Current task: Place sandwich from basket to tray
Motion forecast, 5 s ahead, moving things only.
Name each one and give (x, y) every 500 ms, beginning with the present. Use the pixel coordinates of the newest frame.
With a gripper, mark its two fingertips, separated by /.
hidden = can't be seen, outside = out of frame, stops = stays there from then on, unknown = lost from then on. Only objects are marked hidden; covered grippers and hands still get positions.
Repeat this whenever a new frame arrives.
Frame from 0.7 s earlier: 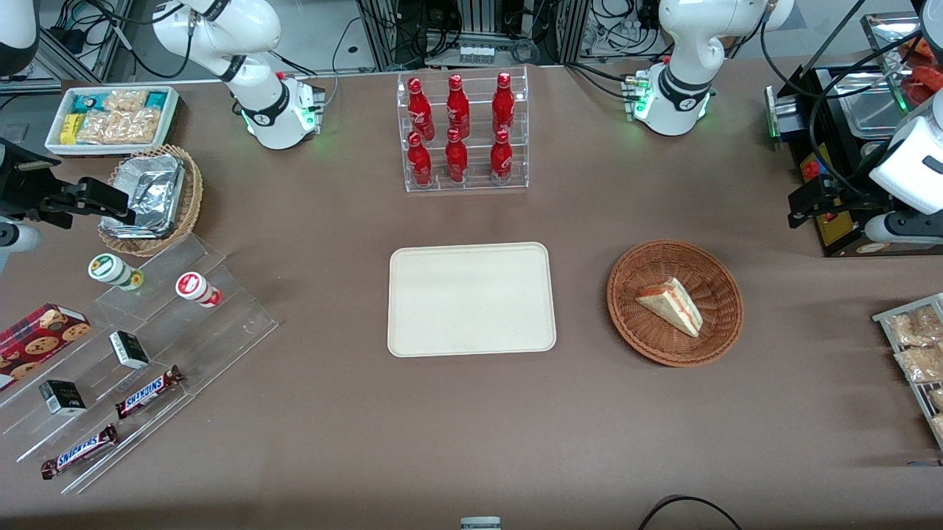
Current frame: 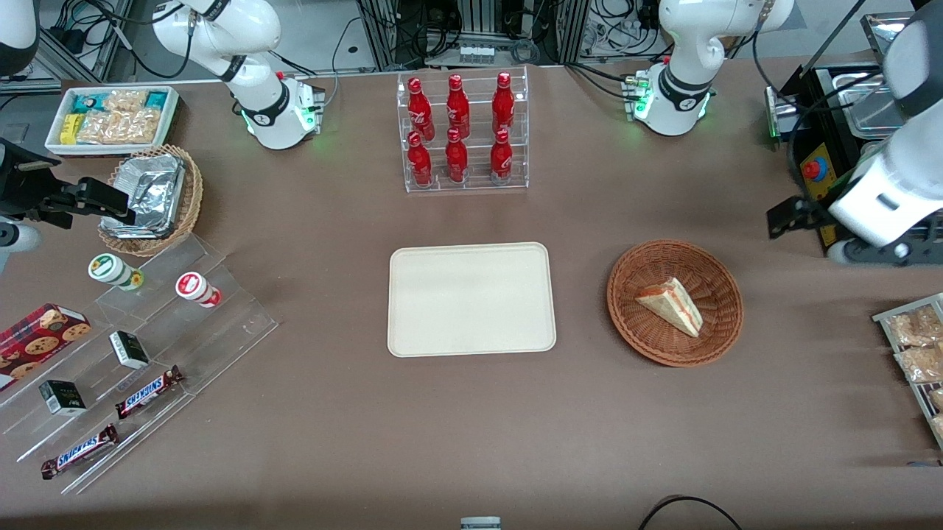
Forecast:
triangular sandwich: (672, 306) (672, 306) (672, 306) (672, 306) (672, 306) (681, 306) (673, 309) (611, 306) (519, 293) (483, 286) (470, 287)
gripper: (774, 232)/(834, 232) (725, 276)/(775, 266) (684, 300)/(716, 276) (665, 300)/(692, 274) (657, 305)/(683, 280) (668, 300)/(677, 291) (693, 295)/(699, 290) (585, 283)/(592, 280) (508, 261)/(515, 260) (474, 258)/(480, 259) (466, 260)/(471, 261)

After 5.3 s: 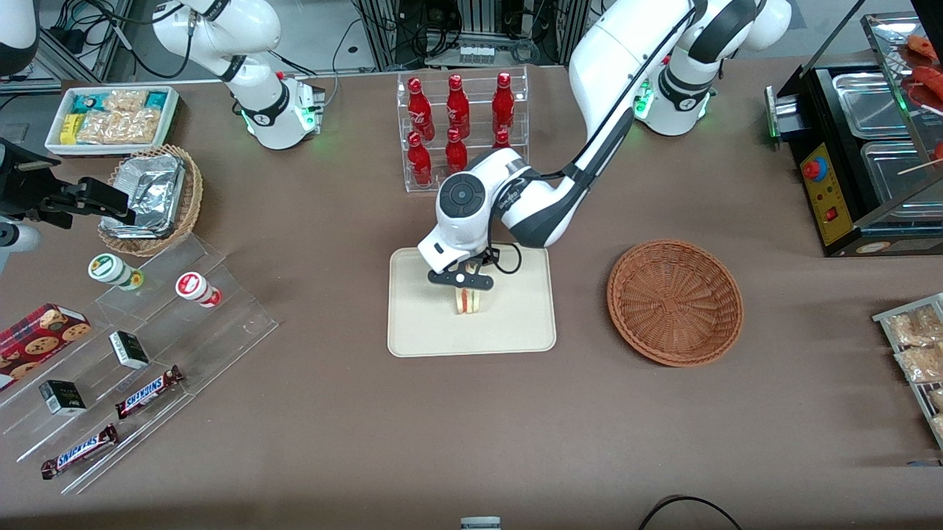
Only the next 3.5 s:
gripper: (466, 264)/(472, 265) (465, 273)/(473, 275) (451, 270)/(489, 274) (517, 267)/(568, 262) (625, 250)/(681, 239) (707, 230)/(769, 223) (765, 219)/(829, 216) (806, 206)/(872, 204)

